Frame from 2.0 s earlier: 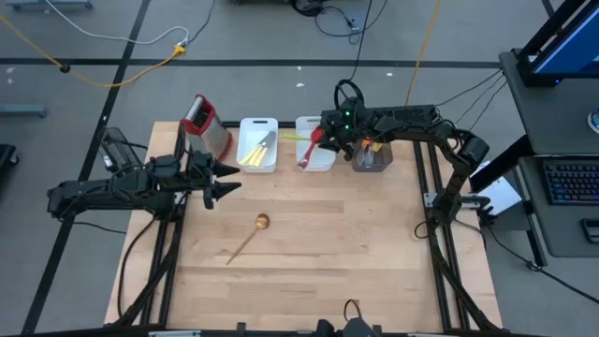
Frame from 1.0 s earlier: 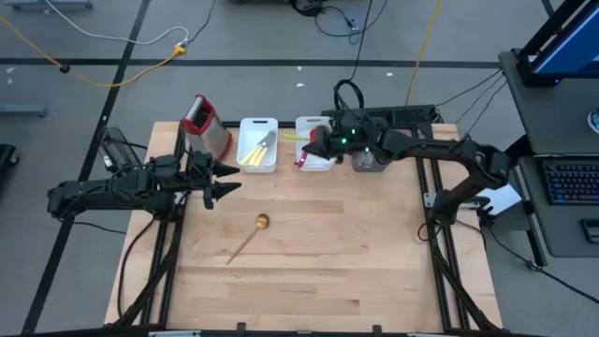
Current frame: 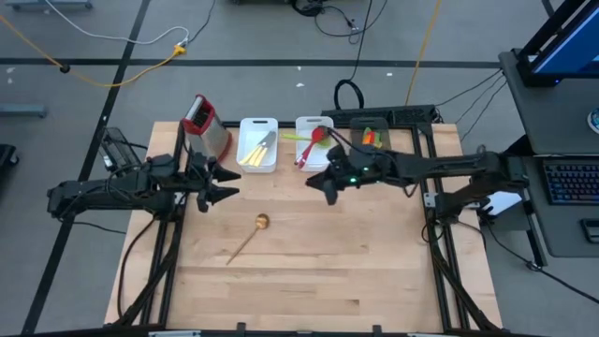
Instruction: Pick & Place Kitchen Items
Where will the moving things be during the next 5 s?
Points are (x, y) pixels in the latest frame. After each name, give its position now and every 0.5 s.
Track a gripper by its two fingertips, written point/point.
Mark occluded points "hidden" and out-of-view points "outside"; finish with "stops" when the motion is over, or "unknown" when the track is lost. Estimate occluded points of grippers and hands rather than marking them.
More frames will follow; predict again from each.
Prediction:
robot's left gripper: (242, 177)/(239, 190) (247, 183)/(246, 197) (246, 201)/(250, 215) (242, 214)/(250, 227) (240, 216)/(250, 227) (246, 225)/(256, 236) (251, 223)/(263, 239) (250, 226)/(261, 244) (245, 228)/(258, 245) (247, 229)/(250, 233) (248, 228)/(248, 228)
robot's right gripper: (306, 183)/(307, 181) (348, 183)/(348, 181) (368, 187)/(367, 184) stops

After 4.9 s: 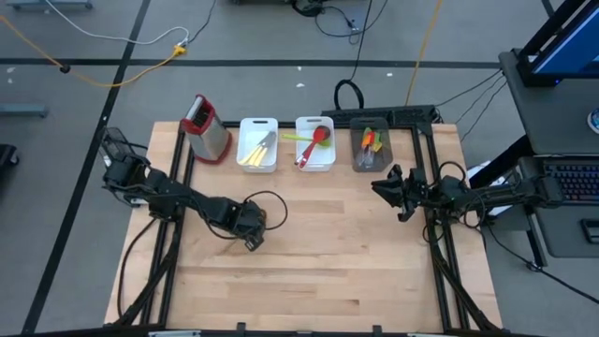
wooden spoon: (250, 233) (268, 213) (285, 193) (302, 168) (315, 149) (318, 145) (315, 146) (315, 148) (320, 150) (323, 149) (325, 149)
robot's left gripper: (248, 228)/(248, 229) (254, 222)/(255, 222) (289, 210)/(289, 210) (308, 161)/(308, 161) (320, 141)/(320, 141) (319, 141)/(319, 141) (317, 139)/(317, 139) (316, 142)/(316, 142) (322, 144)/(322, 144) (318, 143)/(323, 141) (325, 134)/(332, 132)

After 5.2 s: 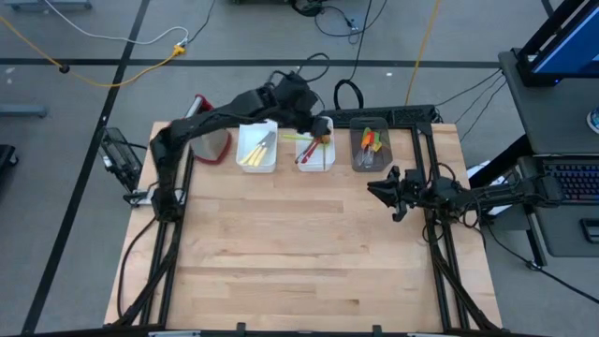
robot's left gripper: (324, 129)/(330, 131) (299, 130)/(305, 136) (297, 134)/(303, 140) (299, 138)/(304, 144) (299, 137)/(304, 143) (295, 140)/(299, 147) (283, 154)/(286, 163) (257, 178)/(257, 187) (233, 187)/(232, 196) (225, 192)/(223, 200) (232, 193)/(231, 202)
robot's right gripper: (368, 188)/(368, 185) (367, 189)/(367, 186) (366, 190)/(366, 186) (365, 187)/(366, 183) (366, 183)/(366, 180) (365, 183)/(366, 180) (365, 182)/(366, 179) (366, 182)/(367, 179) (368, 180)/(368, 177) (375, 178)/(376, 175) (374, 183)/(374, 180)

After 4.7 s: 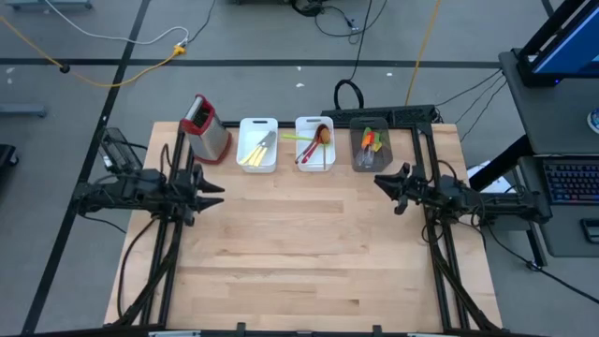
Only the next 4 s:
robot's left gripper: (226, 192)/(225, 201) (235, 194)/(233, 202) (236, 188)/(235, 196) stops

